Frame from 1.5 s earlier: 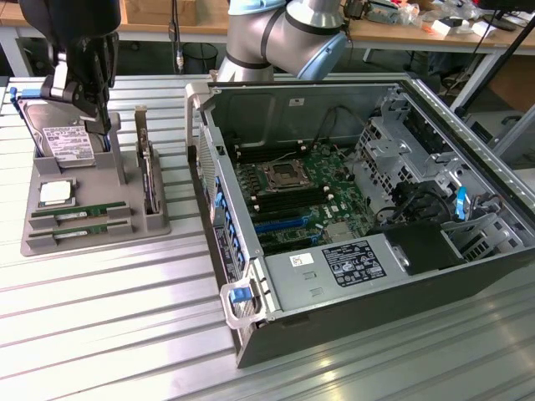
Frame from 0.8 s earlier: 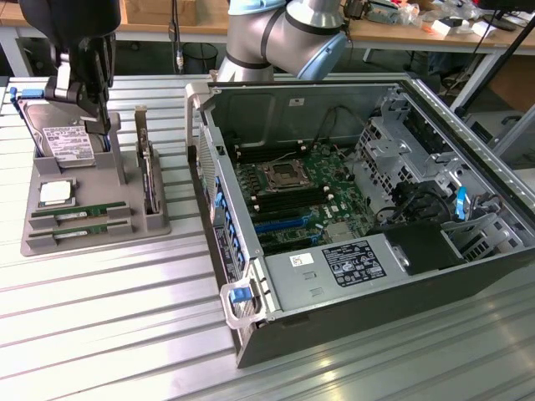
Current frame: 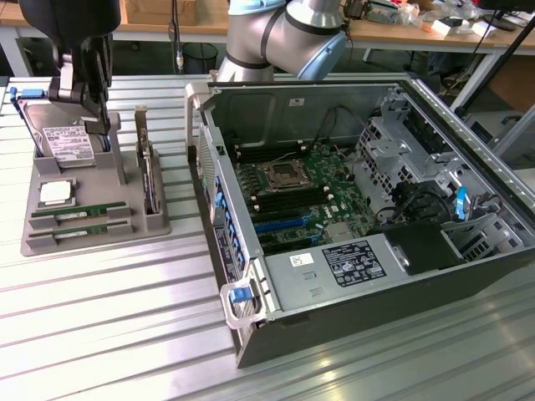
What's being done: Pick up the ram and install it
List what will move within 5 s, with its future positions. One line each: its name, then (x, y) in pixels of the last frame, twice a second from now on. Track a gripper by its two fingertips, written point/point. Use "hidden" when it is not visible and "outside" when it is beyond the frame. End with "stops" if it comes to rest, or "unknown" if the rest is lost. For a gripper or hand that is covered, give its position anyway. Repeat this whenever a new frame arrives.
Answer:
gripper: (100, 130)/(100, 131) (100, 130)/(100, 131) (100, 131)/(100, 131) (100, 131)/(99, 131) (99, 131)/(99, 131) (99, 131)/(99, 131) (100, 127)/(99, 135) (100, 125)/(99, 137) (100, 127)/(100, 139) stops

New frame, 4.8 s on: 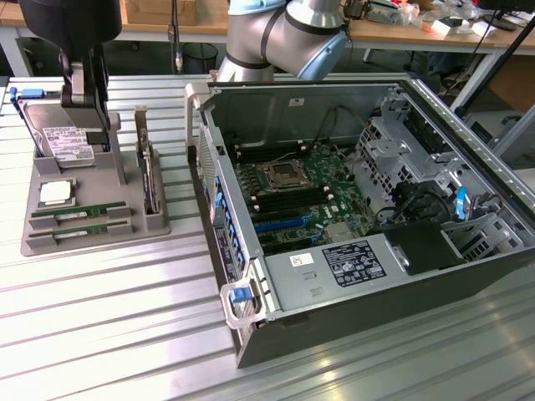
gripper: (101, 130)/(100, 142) (101, 130)/(100, 142) (101, 131)/(101, 143) (101, 132)/(101, 144) (102, 132)/(101, 144) (102, 134)/(101, 145) (102, 135)/(102, 147) (103, 138)/(102, 149) (103, 140)/(103, 152) (104, 143)/(103, 155) (104, 145)/(104, 157)

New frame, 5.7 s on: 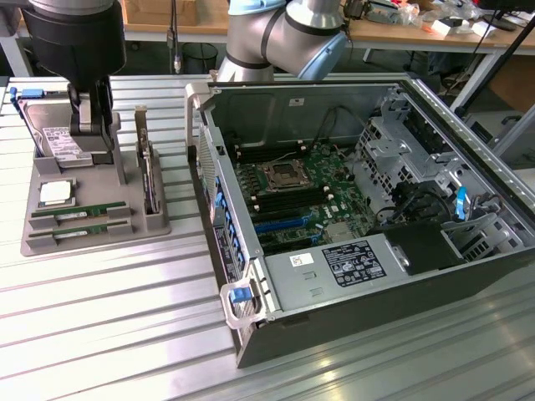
gripper: (105, 149)/(105, 161) (106, 152)/(105, 164) (106, 153)/(106, 165) (107, 155)/(106, 167) (107, 158)/(107, 169) (108, 159)/(107, 171) (108, 161)/(108, 173) (109, 163)/(108, 175) (109, 164)/(109, 176) (109, 166)/(109, 178) (104, 168)/(104, 180)

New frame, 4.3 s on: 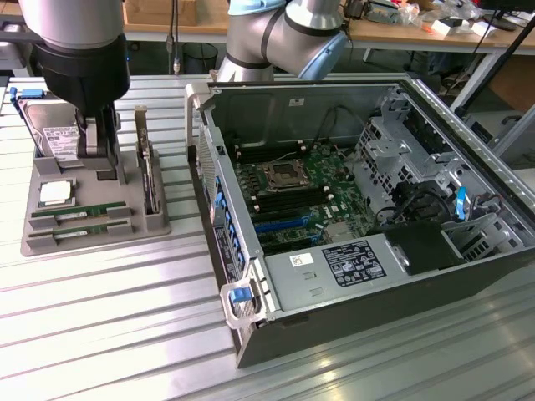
gripper: (109, 165)/(109, 177) (106, 167)/(106, 179) (99, 169)/(99, 181) (93, 170)/(92, 183) (90, 171)/(90, 184) (91, 172)/(90, 184) (91, 173)/(90, 185) (91, 175)/(91, 187) stops

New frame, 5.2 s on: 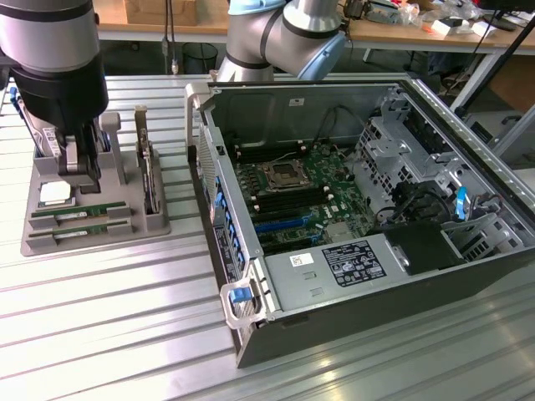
gripper: (92, 178)/(92, 190) (93, 180)/(93, 191) (93, 181)/(93, 193) (93, 182)/(93, 194) (94, 183)/(94, 195) (94, 185)/(94, 196) (95, 186)/(95, 198) (95, 187)/(95, 199) (95, 188)/(96, 200) stops

